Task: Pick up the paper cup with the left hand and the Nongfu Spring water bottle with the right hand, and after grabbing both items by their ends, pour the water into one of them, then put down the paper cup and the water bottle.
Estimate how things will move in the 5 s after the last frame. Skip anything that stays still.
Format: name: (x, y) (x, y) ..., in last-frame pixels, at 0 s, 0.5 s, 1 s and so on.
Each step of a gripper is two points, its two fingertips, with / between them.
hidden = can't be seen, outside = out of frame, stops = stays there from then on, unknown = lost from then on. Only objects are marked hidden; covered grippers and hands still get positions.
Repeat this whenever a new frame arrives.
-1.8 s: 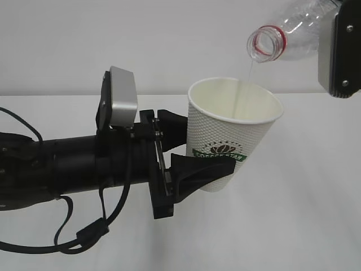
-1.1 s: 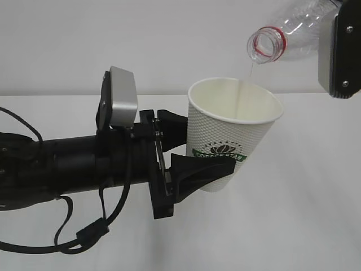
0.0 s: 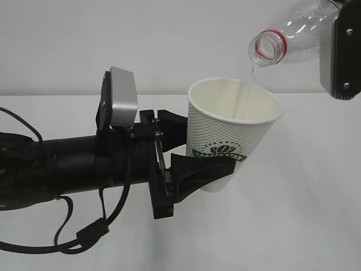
clear plastic water bottle with red label: (323, 25) (323, 25) (323, 25) (323, 24) (323, 24) (323, 24) (323, 23) (323, 19) (323, 14) (323, 14) (323, 17)
robot's right gripper: (310, 38)/outside (310, 38)/outside (310, 38)/outside (310, 38)/outside (310, 38)/outside (310, 38)/outside (310, 38)/outside (311, 29)/outside stops

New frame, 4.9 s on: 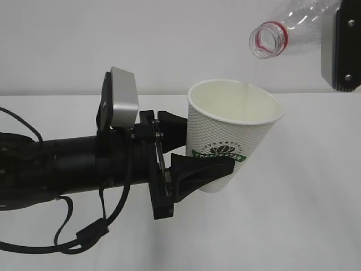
white paper cup with green logo: (228, 130) (228, 130) (228, 131) (228, 132) (230, 137) (231, 139) stops
robot's left gripper: (220, 134)/(234, 161) (220, 134)/(234, 161) (220, 135)/(234, 161) (220, 135)/(234, 162) (223, 141)/(235, 170) stops

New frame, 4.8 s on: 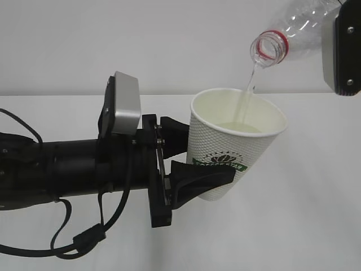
clear plastic water bottle with red label: (323, 20) (323, 20) (323, 20) (320, 18) (318, 15) (311, 7) (310, 3) (312, 2) (316, 4) (319, 6) (322, 10)
robot's right gripper: (312, 30)/outside (312, 30)/outside (312, 30)/outside (312, 30)/outside (302, 30)/outside (294, 28)/outside (291, 28)/outside (291, 27)/outside (289, 26)/outside (288, 23)/outside (292, 20)/outside

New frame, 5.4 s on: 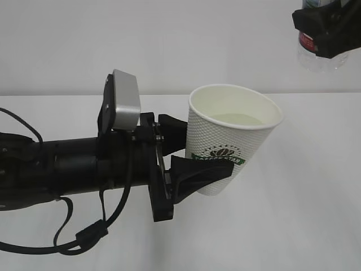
white paper cup with green logo: (228, 134) (228, 134) (228, 134) (227, 134) (227, 133) (226, 131) (226, 128) (224, 125) (219, 116) (211, 102) (184, 82)
clear plastic water bottle with red label: (323, 14) (319, 27) (318, 38) (320, 48) (321, 56) (328, 68) (342, 85) (349, 95) stops
robot's left gripper: (220, 138)/(233, 164) (220, 138)/(233, 164) (220, 138)/(233, 164) (220, 137)/(233, 163) (219, 137)/(233, 163) (218, 134)/(232, 159) (218, 133)/(231, 157) (218, 133)/(231, 157) (214, 125)/(229, 147) (204, 108)/(221, 126) (184, 85)/(204, 99)
robot's right gripper: (294, 19)/outside (286, 43)/(315, 23) (293, 48)/(320, 31) (308, 48)/(335, 34) (286, 77)/(310, 68) (302, 82)/(327, 76) (321, 102)/(349, 99) (327, 104)/(355, 101) (324, 109)/(351, 106) stops

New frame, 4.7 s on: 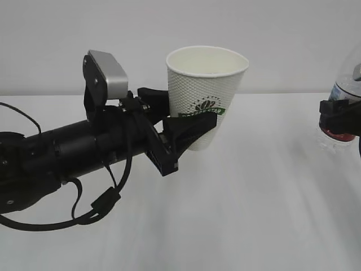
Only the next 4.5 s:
white paper cup with green logo: (205, 93) (173, 76) (139, 62) (99, 52) (70, 54) (63, 74) (63, 85) (62, 90) (67, 88) (74, 85)
robot's left gripper: (197, 99)/(216, 116) (175, 81)/(194, 94) (135, 67)/(154, 76) (95, 56)/(115, 62) (59, 50)/(81, 54) (63, 84)/(83, 86) (63, 95)/(83, 97) (59, 97)/(79, 98) (65, 93)/(85, 94) (76, 93)/(94, 94)
robot's right gripper: (324, 108)/(351, 105) (324, 107)/(351, 104) (324, 101)/(352, 98) (325, 99)/(353, 96) (325, 99)/(353, 96) (325, 99)/(353, 96) (325, 99)/(353, 96) stops

